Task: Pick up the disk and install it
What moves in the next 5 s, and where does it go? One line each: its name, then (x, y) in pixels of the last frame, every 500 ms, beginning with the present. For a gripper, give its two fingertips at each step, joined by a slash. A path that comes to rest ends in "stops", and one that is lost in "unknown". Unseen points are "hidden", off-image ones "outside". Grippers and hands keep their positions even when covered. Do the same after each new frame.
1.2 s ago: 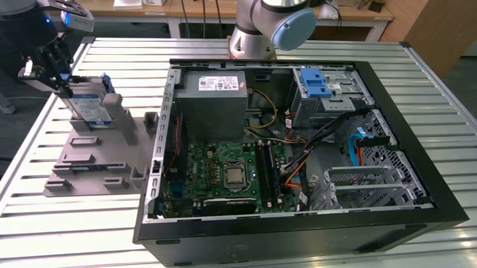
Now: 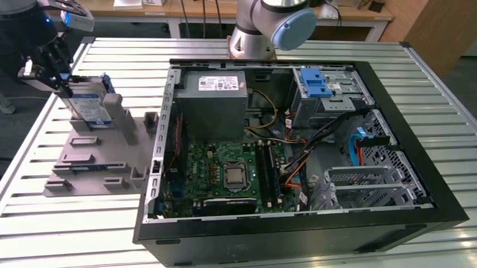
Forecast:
hard disk in blue caddy: (91, 102) (91, 101) (90, 101) (90, 100) (89, 100) (89, 99) (88, 98) (88, 97) stops
gripper: (72, 89)/(67, 98) (72, 88)/(67, 97) (72, 88)/(67, 97) (71, 87)/(67, 96) (71, 86)/(66, 95) (70, 85)/(65, 94) (69, 83)/(64, 92) (68, 82)/(63, 91) stops

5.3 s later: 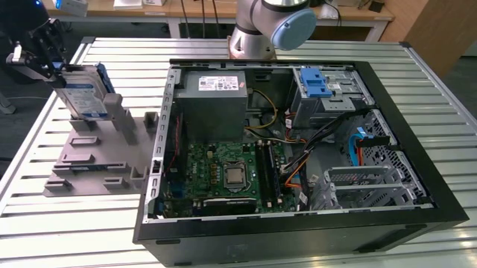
hard disk in blue caddy: (86, 93) (85, 92) (85, 91) (85, 90) (84, 89) (84, 89) (83, 88) (83, 86) stops
gripper: (66, 79)/(61, 88) (66, 78)/(60, 87) (65, 77)/(60, 86) (65, 76)/(59, 85) (64, 75)/(59, 84) (64, 74)/(58, 83) (63, 73)/(58, 82) (62, 72)/(57, 81) (62, 71)/(56, 80) stops

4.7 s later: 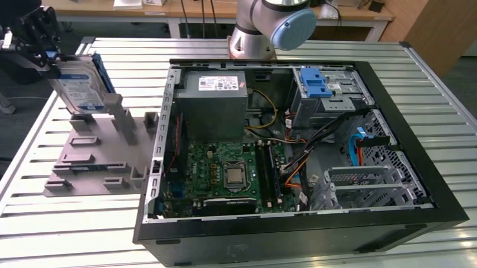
hard disk in blue caddy: (81, 84) (81, 83) (80, 82) (80, 81) (79, 80) (79, 79) (78, 78) stops
gripper: (61, 69)/(55, 78) (60, 68)/(55, 77) (59, 67)/(54, 76) (59, 66)/(53, 75) (58, 65)/(53, 74) (58, 64)/(52, 73) (57, 63)/(52, 72) (57, 62)/(51, 71) stops

